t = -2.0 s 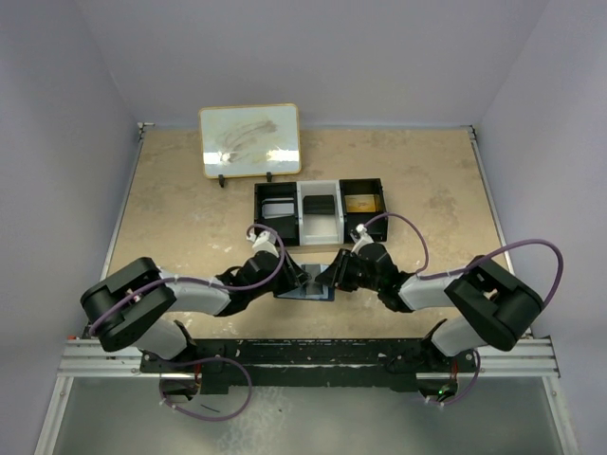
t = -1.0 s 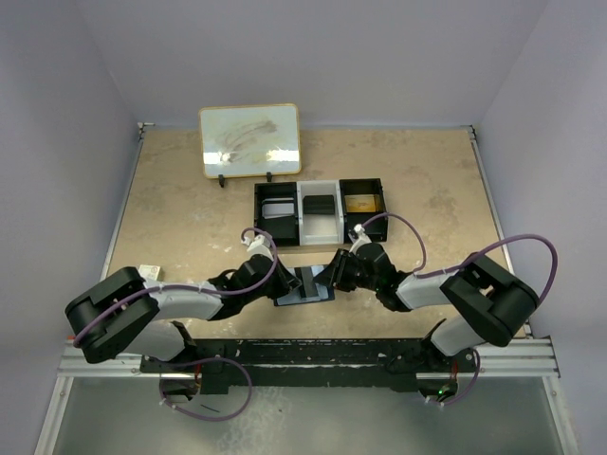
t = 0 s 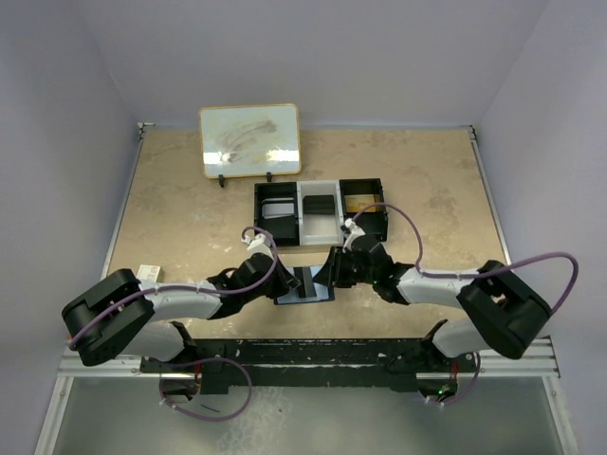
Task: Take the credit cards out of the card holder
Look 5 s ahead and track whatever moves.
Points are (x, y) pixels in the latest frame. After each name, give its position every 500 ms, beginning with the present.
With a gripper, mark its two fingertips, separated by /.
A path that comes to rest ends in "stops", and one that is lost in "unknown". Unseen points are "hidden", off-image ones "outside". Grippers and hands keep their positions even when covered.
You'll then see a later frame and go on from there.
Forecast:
black credit card: (304, 282) (301, 281) (302, 281) (299, 282) (297, 283) (296, 283) (294, 283) (292, 283) (290, 283) (285, 283) (285, 279)
robot's left gripper: (298, 282)/(299, 281) (295, 283)/(298, 281) (297, 281)/(298, 281) (292, 282)/(293, 282) (291, 283)/(292, 283) (289, 285)/(291, 284) (289, 284)/(290, 283) (284, 285)/(285, 284) (288, 283)/(292, 282) (287, 284)/(288, 283) (283, 279)/(284, 279)
robot's right gripper: (314, 279)/(320, 279) (307, 278)/(312, 278) (311, 278)/(313, 278) (315, 280)/(317, 281) (307, 274)/(312, 274) (299, 281)/(304, 281) (298, 281)/(303, 281) (299, 281)/(303, 281) (300, 280)/(302, 280) (300, 280)/(302, 281) (300, 274)/(306, 274)

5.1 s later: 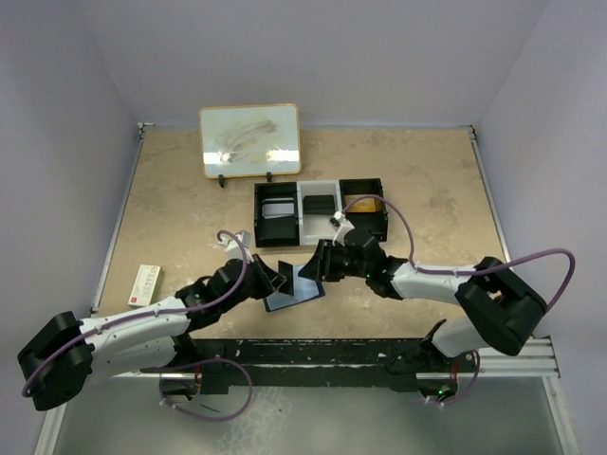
black credit card: (285, 278) (294, 276) (295, 276) (295, 276) (298, 278) (300, 281) (300, 282) (300, 281) (305, 272) (319, 245) (335, 221)
robot's left gripper: (285, 278)/(285, 278) (293, 274)/(294, 273) (294, 274)/(295, 274) (293, 274)/(294, 273) (287, 277)/(288, 276) (287, 283)/(289, 283) (284, 289)/(288, 288) (290, 286)/(293, 286) (291, 286)/(294, 286) (274, 264)/(293, 262) (222, 234)/(249, 233)
robot's right gripper: (299, 273)/(307, 273) (300, 280)/(308, 281) (295, 276)/(297, 277) (301, 276)/(301, 276) (304, 277)/(304, 277) (305, 279)/(305, 279) (306, 281)/(306, 281) (304, 281)/(305, 281) (304, 278)/(304, 278) (325, 241)/(325, 241) (339, 216)/(339, 216)

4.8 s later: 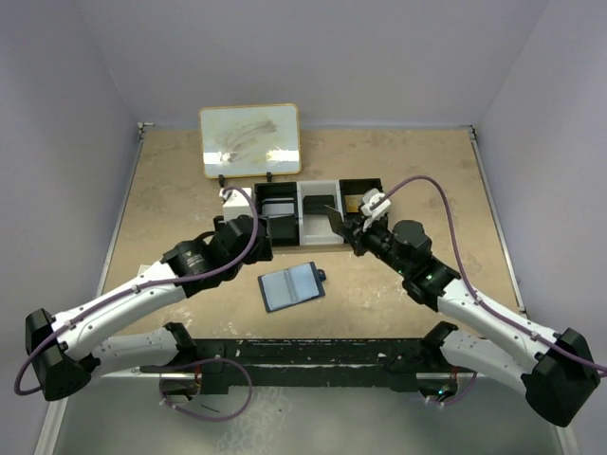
black credit card: (335, 221) hidden hidden hidden hidden hidden hidden hidden (319, 205) stops
robot's left gripper: (243, 241)/(268, 241) (188, 230)/(216, 224) (183, 230)/(212, 222) (180, 229)/(210, 222) (180, 229)/(210, 222) (180, 229)/(211, 222) (181, 229)/(212, 223) (184, 230)/(215, 224) (183, 230)/(214, 224) (164, 231)/(195, 221) (160, 233)/(192, 221)
robot's right gripper: (338, 223)/(338, 223) (334, 211)/(334, 211) (323, 202)/(323, 202) (319, 192)/(319, 192) (322, 191)/(322, 191) (323, 196)/(323, 195) (323, 201)/(325, 194) (322, 210)/(325, 196) (314, 181)/(339, 158) (276, 246)/(303, 234) (266, 283)/(286, 277)

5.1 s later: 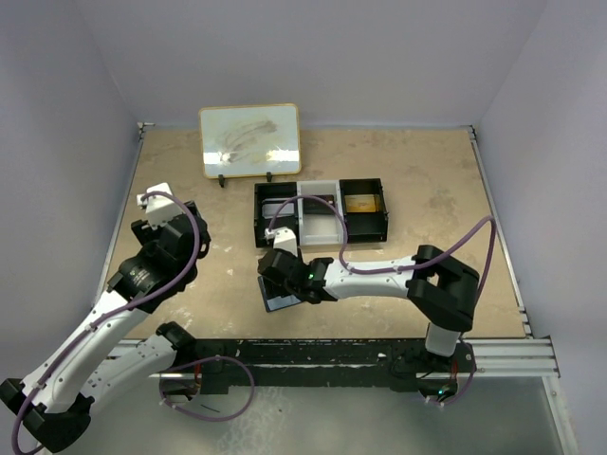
robot's left gripper: (161, 232)/(192, 221) (161, 232)/(192, 221) (172, 232)/(203, 223) (247, 273)/(269, 268) (270, 274)/(284, 267) (273, 272)/(284, 262) (282, 272)/(290, 265) (286, 270)/(291, 264) (292, 270)/(297, 265) (304, 273)/(309, 269) (306, 272)/(312, 266)
robot's right gripper: (268, 286)/(287, 279) (267, 287)/(284, 281) (274, 284)/(280, 282) (285, 280)/(290, 280) (285, 281)/(290, 281) (284, 282)/(289, 282) (283, 282)/(288, 282) (281, 282)/(289, 282) (287, 281)/(304, 280) (306, 275)/(323, 274) (311, 277)/(318, 276)

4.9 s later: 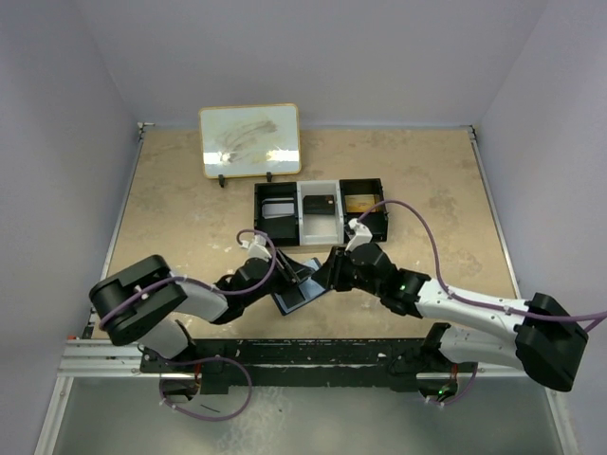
blue card holder: (299, 286) (298, 286) (297, 286) (294, 285) (299, 287) (302, 288) (305, 289) (306, 290) (307, 291) stops
robot's left gripper: (308, 275)/(314, 270) (272, 274)/(282, 268) (267, 290)/(278, 284) (271, 291)/(282, 286) (271, 298)/(280, 295) (276, 295)/(285, 293) (273, 292)/(285, 290) (279, 291)/(289, 290) (285, 294)/(290, 294) stops
robot's right gripper: (312, 276)/(320, 275) (299, 285)/(306, 284) (293, 288)/(300, 287) (290, 287)/(295, 286) (297, 290)/(301, 291) (300, 292)/(303, 292) stops

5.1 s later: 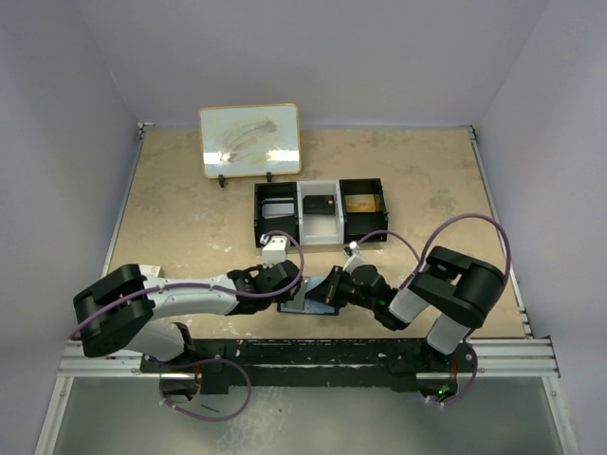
blue card holder: (309, 295) (311, 298) (311, 299) (311, 300) (312, 307) (306, 307) (307, 307) stops
dark grey credit card: (296, 295) (298, 296) (298, 298) (298, 299) (299, 305) (294, 306) (296, 307) (299, 308) stops
robot's left gripper: (287, 290)/(289, 290) (289, 290)/(290, 290) (288, 292)/(289, 292) (290, 294)/(291, 294) (289, 296)/(290, 296) (282, 299)/(283, 299) (285, 303)/(291, 303) (290, 303)/(292, 303) stops
robot's right gripper: (305, 295)/(305, 295) (308, 292)/(308, 292) (308, 288)/(312, 289) (305, 291)/(309, 293) (303, 292)/(308, 294) (301, 300)/(306, 301) (300, 303)/(305, 304) (308, 306)/(308, 306) (321, 306)/(321, 306) (311, 307)/(316, 309) (305, 303)/(308, 303)

